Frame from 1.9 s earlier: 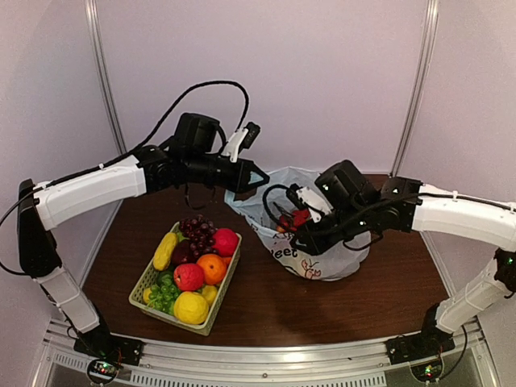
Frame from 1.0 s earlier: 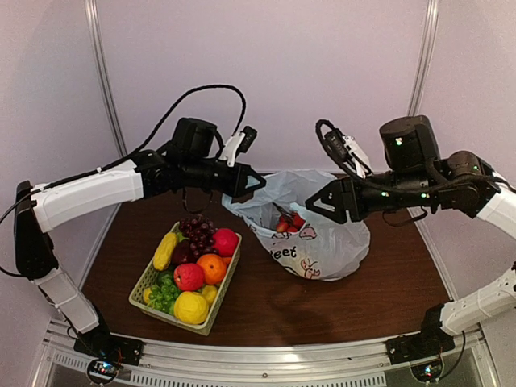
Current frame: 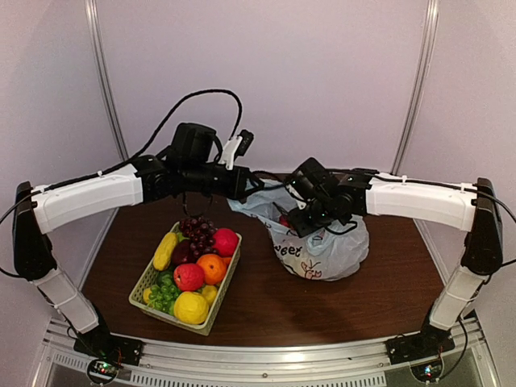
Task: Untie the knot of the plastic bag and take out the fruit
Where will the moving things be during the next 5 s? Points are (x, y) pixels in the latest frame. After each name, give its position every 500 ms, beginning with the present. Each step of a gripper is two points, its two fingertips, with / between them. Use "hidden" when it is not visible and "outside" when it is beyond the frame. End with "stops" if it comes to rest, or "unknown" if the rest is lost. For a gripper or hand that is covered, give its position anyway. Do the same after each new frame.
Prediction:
light blue plastic bag: (310, 228) (309, 236) (301, 241) (296, 243) (295, 243) (294, 242) (296, 241) (297, 241) (297, 246) (295, 252) (291, 256)
red lychee bunch: (296, 226) (303, 232) (299, 236) (296, 239) (294, 241) (291, 243) (297, 242) (306, 242) (310, 246) (307, 254) (303, 264)
robot's left gripper: (262, 185)/(262, 185) (260, 188)/(261, 188) (254, 199)/(254, 199) (246, 197)/(246, 197) (246, 201)/(246, 201) (246, 205)/(246, 205) (246, 206)/(246, 206) (245, 204)/(245, 204) (233, 188)/(233, 188) (230, 176)/(230, 176) (223, 172)/(223, 172)
robot's right gripper: (293, 226)/(308, 219) (308, 261)/(323, 253) (307, 301)/(322, 293) (292, 248)/(311, 241) (282, 224)/(298, 219) (270, 225)/(288, 218) (276, 222)/(280, 221) (288, 218)/(288, 218) (301, 233)/(301, 233) (292, 259)/(292, 258) (294, 268)/(294, 268)

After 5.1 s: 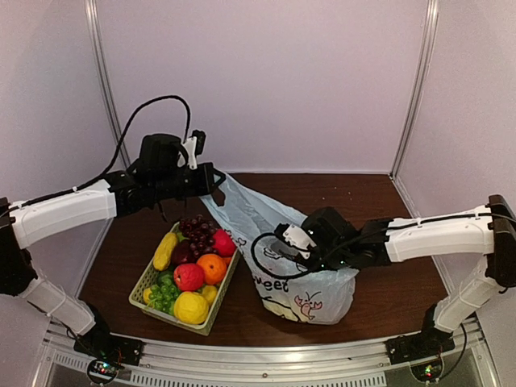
light blue plastic bag: (290, 256) (301, 252) (313, 255) (311, 246) (304, 248) stops
red lychee bunch: (302, 266) (291, 242) (293, 211) (312, 184) (304, 198) (273, 218) (218, 243) (198, 239) (192, 236) stops
robot's left gripper: (223, 177)/(223, 177) (231, 194)/(231, 194) (253, 195)/(253, 195) (258, 169)/(259, 169) (225, 159)/(250, 157) (155, 168)/(179, 164) (137, 190)/(161, 188) (128, 204)/(153, 203) (128, 211)/(152, 208) (130, 217)/(154, 214) (131, 219)/(155, 216)
robot's right gripper: (294, 265)/(294, 264) (292, 220)/(292, 219) (298, 185)/(298, 184) (321, 152)/(322, 152) (311, 167)/(311, 167) (268, 187)/(268, 186) (207, 212)/(208, 212) (181, 214)/(181, 214) (182, 203)/(182, 203) (178, 208)/(178, 208) (179, 212)/(180, 212)

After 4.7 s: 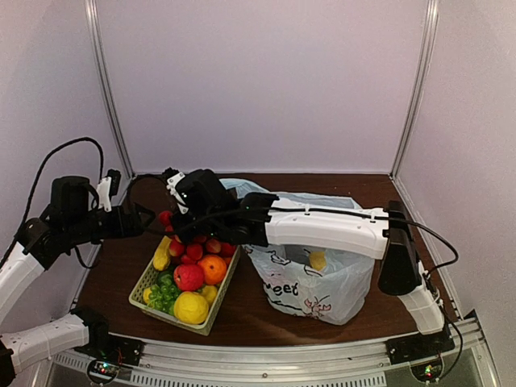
red lychee bunch: (190, 238) (190, 238) (188, 239) (184, 239) (181, 240) (171, 246) (149, 262) (127, 281) (127, 281) (128, 284) (128, 287)
robot's left gripper: (130, 218)/(154, 215) (131, 220)/(155, 216) (131, 221)/(155, 218) (147, 231)/(167, 228) (154, 238)/(173, 235) (151, 235)/(170, 233) (148, 231)/(167, 229) (140, 227)/(163, 224) (105, 244)/(131, 232) (119, 267)/(139, 257) (129, 269)/(135, 266)
robot's right gripper: (179, 212)/(179, 212) (176, 214)/(183, 211) (174, 220)/(185, 213) (171, 227)/(189, 217) (170, 229)/(196, 214) (166, 230)/(196, 213) (165, 226)/(196, 209) (162, 219)/(194, 201) (192, 190)/(229, 174) (265, 182)/(300, 172) (293, 176)/(326, 170)

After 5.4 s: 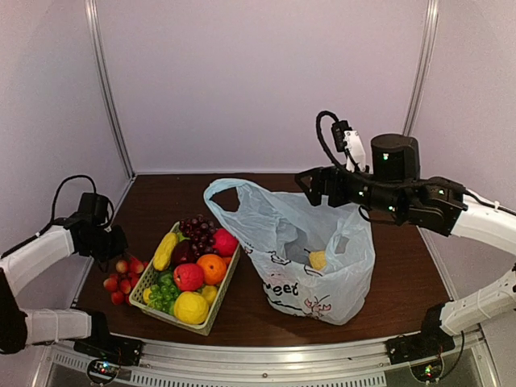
light blue plastic bag: (300, 248) (300, 248) (300, 248) (300, 248) (300, 248) (300, 248) (300, 248) (300, 248) (300, 248) (300, 247) (295, 219)
red lychee bunch: (126, 280) (122, 231) (130, 235) (159, 237) (176, 241) (180, 244) stops
robot's left gripper: (121, 248)/(122, 248) (113, 195)/(114, 195) (127, 195)/(128, 195) (167, 199)/(167, 199) (188, 205)/(189, 206) (196, 211)/(199, 213) (185, 199)/(199, 206) (185, 186)/(198, 192) (206, 178)/(222, 183) (229, 187)/(233, 189) (235, 166)/(235, 166)
robot's right gripper: (296, 177)/(328, 172) (309, 171)/(342, 168) (310, 173)/(342, 170) (309, 173)/(342, 171) (313, 171)/(345, 170) (314, 171)/(346, 171) (314, 172)/(347, 171) (333, 179)/(366, 176) (340, 221)/(370, 214) (344, 220)/(357, 219) (340, 159)/(340, 159)

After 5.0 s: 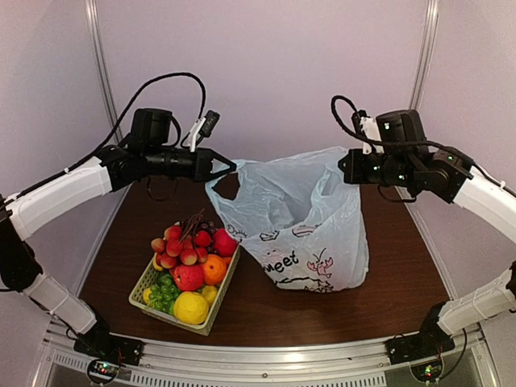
light blue plastic bag: (296, 219) (286, 221) (284, 222) (282, 222) (281, 226) (280, 231) (279, 234) (277, 236) (274, 237) (275, 234) (276, 231)
long yellow mango: hidden (269, 245) (268, 244) (268, 244) (271, 247) (273, 249) (273, 250) (269, 247) (265, 244) (270, 240) (286, 230)
robot's left gripper: (236, 168)/(236, 168) (242, 200)/(242, 200) (245, 217)/(245, 217) (238, 214)/(238, 214) (235, 215)/(235, 215) (235, 220)/(235, 220) (232, 220)/(232, 221) (232, 220)/(232, 220) (231, 225)/(231, 225) (229, 224)/(229, 224) (233, 222)/(235, 223)
robot's right gripper: (340, 164)/(340, 164) (340, 181)/(362, 179) (322, 193)/(339, 188) (264, 234)/(284, 226) (294, 278)/(317, 269) (283, 256)/(305, 248) (271, 246)/(287, 238) (262, 254)/(281, 241) (260, 249)/(273, 239) (266, 247)/(279, 236) (282, 236)/(296, 226)

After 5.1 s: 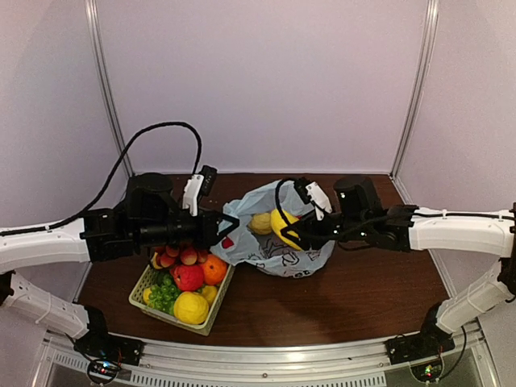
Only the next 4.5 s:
long yellow mango: (289, 229) (280, 213) (225, 234) (168, 265) (152, 261) (155, 240) (155, 229) (154, 225) (140, 229) (128, 254)
robot's left gripper: (233, 221)/(238, 222) (204, 191)/(228, 195) (154, 179)/(179, 176) (130, 200)/(158, 197) (132, 216)/(150, 209) (150, 227)/(157, 215) (154, 222)/(156, 214) (155, 221)/(156, 214) (127, 213)/(136, 209) (120, 244)/(133, 243)
robot's right gripper: (283, 232)/(297, 223) (280, 212)/(293, 203) (225, 238)/(243, 220) (144, 278)/(163, 259) (148, 268)/(170, 254) (150, 241)/(174, 228) (151, 236)/(175, 222) (146, 241)/(182, 219) (210, 216)/(255, 197) (287, 199)/(326, 190)

